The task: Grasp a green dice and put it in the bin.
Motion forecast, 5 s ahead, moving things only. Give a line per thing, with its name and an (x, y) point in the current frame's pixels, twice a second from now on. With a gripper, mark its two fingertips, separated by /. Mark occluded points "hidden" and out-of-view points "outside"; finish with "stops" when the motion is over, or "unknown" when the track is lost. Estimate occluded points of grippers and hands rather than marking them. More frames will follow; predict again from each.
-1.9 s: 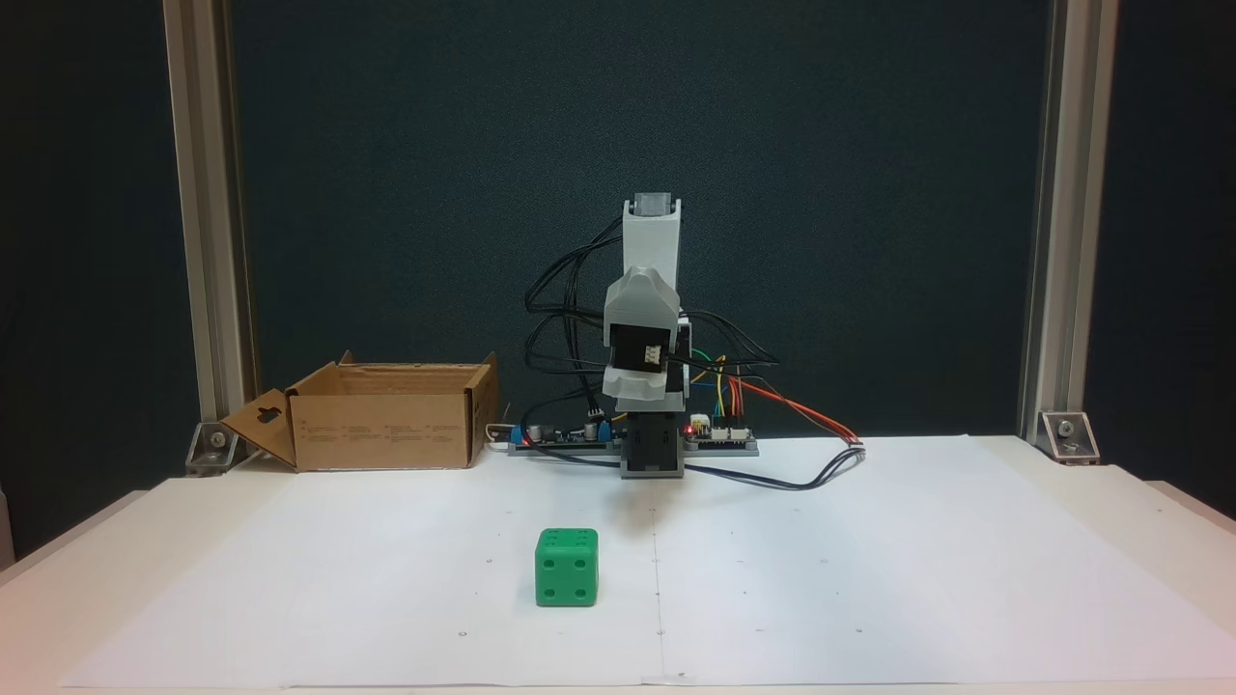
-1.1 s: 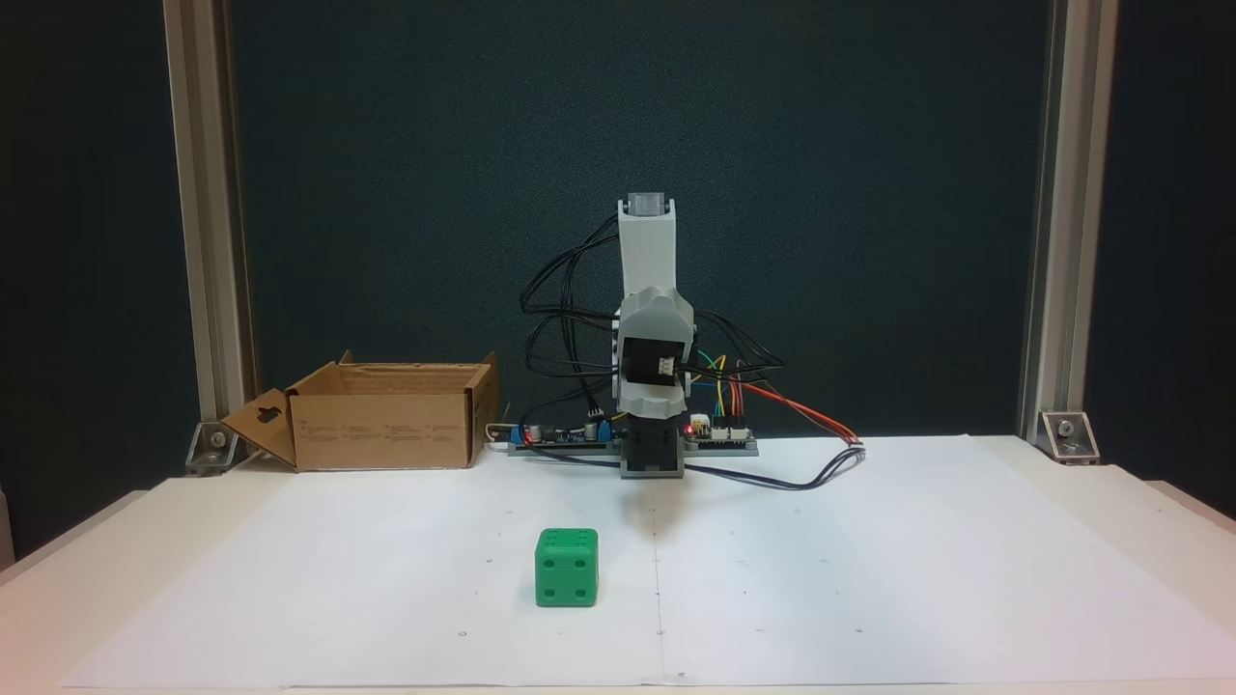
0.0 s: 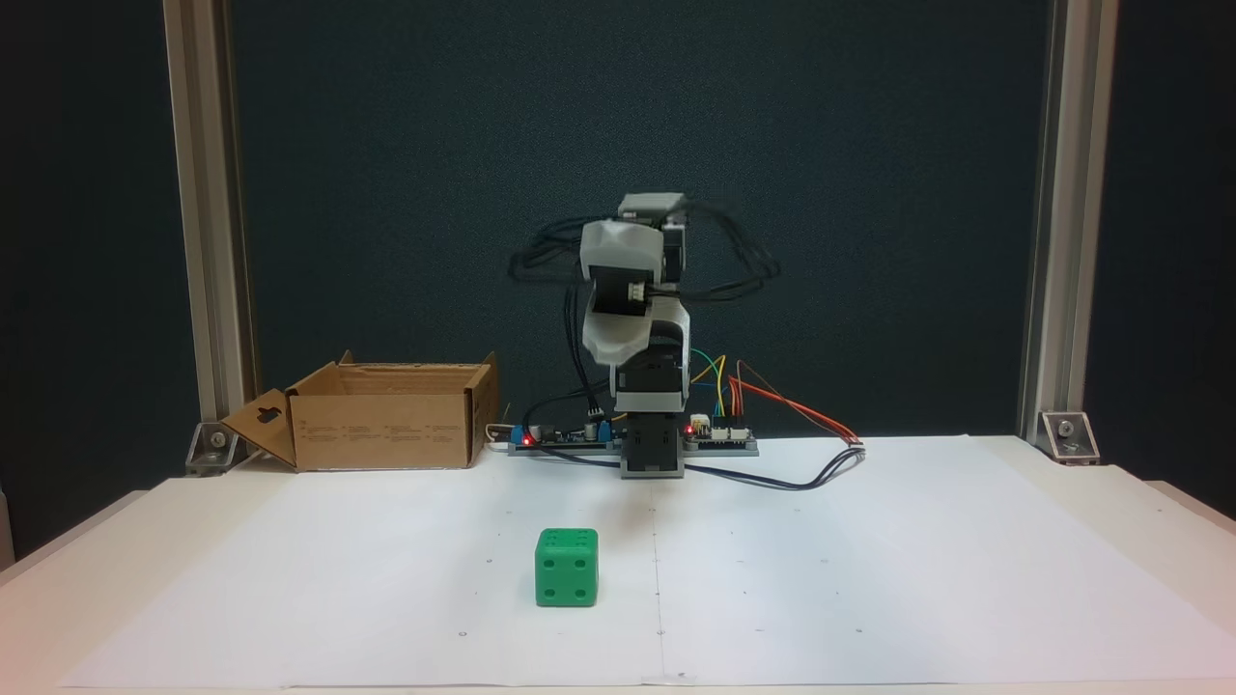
gripper: (622, 217)/(619, 308) (608, 316)/(620, 358) (592, 357)/(610, 360) (582, 418)/(589, 405) (570, 445)/(579, 429) (552, 493)/(564, 469) (542, 506)/(561, 480) (539, 544)/(558, 515) (540, 566)/(559, 533) (545, 602)/(563, 563) (555, 619)/(570, 575)

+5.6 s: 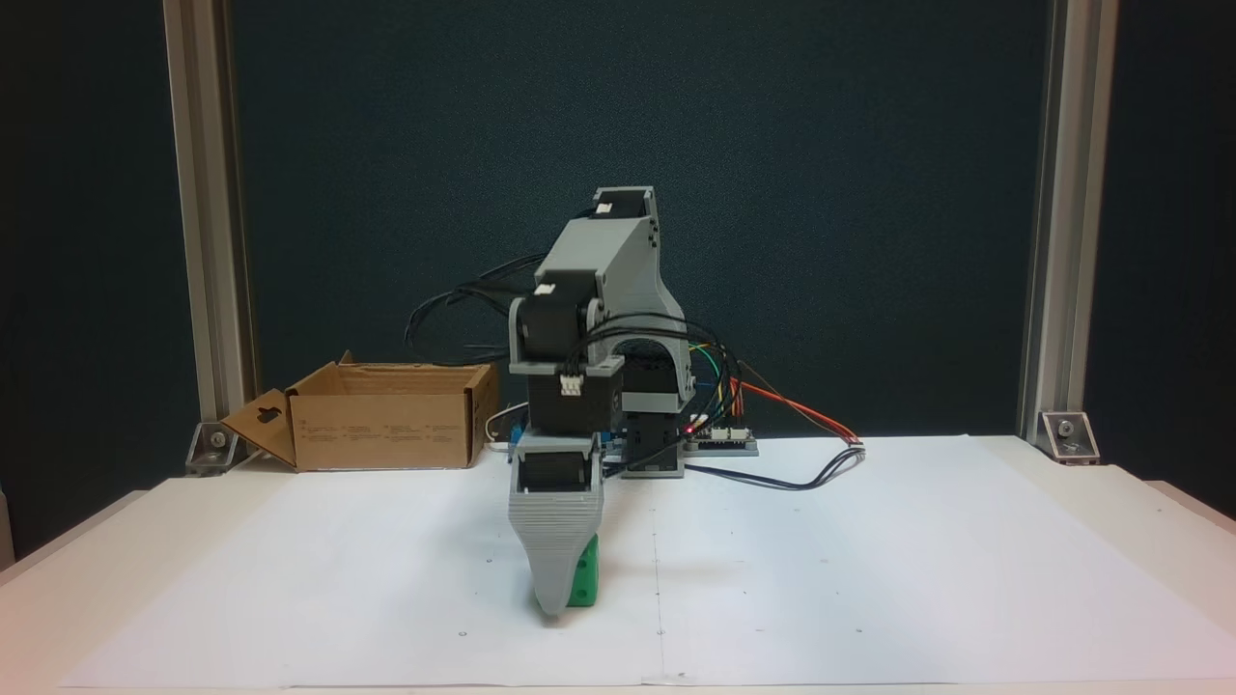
green dice: (566, 568) (566, 568) (565, 568) (564, 569) (567, 548) (580, 403) (536, 322) (437, 306) hidden hidden hidden
gripper: (554, 635)/(569, 592) (554, 641)/(568, 602) (548, 642)/(563, 604) (547, 635)/(558, 610) (549, 631)/(558, 610) (572, 449)/(581, 440) (465, 353)/(490, 358) (372, 303)/(403, 311) (377, 385)/(406, 387) (331, 375)/(387, 385) (289, 193)/(349, 246)

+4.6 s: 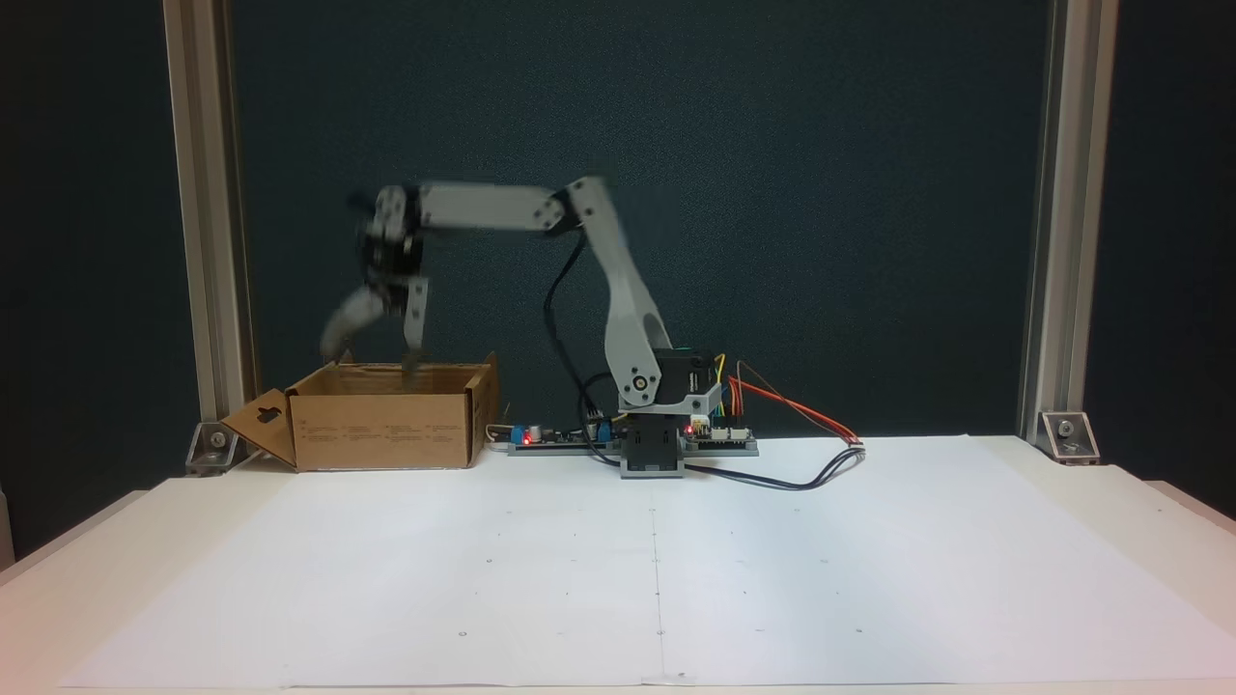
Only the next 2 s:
gripper: (325, 349)/(381, 363) (309, 176)/(371, 237) (646, 215)/(655, 291) (638, 427)/(648, 475) (638, 398)/(647, 466)

